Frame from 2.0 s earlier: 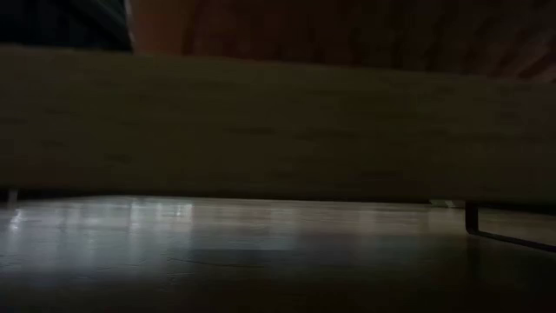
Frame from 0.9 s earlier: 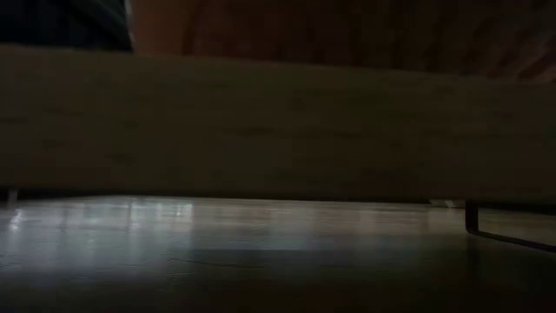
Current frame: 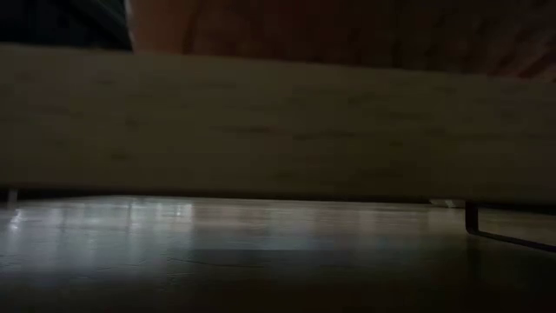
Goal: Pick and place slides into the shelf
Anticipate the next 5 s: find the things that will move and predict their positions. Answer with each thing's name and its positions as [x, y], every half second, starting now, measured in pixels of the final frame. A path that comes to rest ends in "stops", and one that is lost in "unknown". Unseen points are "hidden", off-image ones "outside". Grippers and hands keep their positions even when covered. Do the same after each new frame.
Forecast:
wooden shelf with metal legs: [278, 129] [278, 129] [278, 129] [278, 129] [278, 129] [278, 129] [278, 150] stops

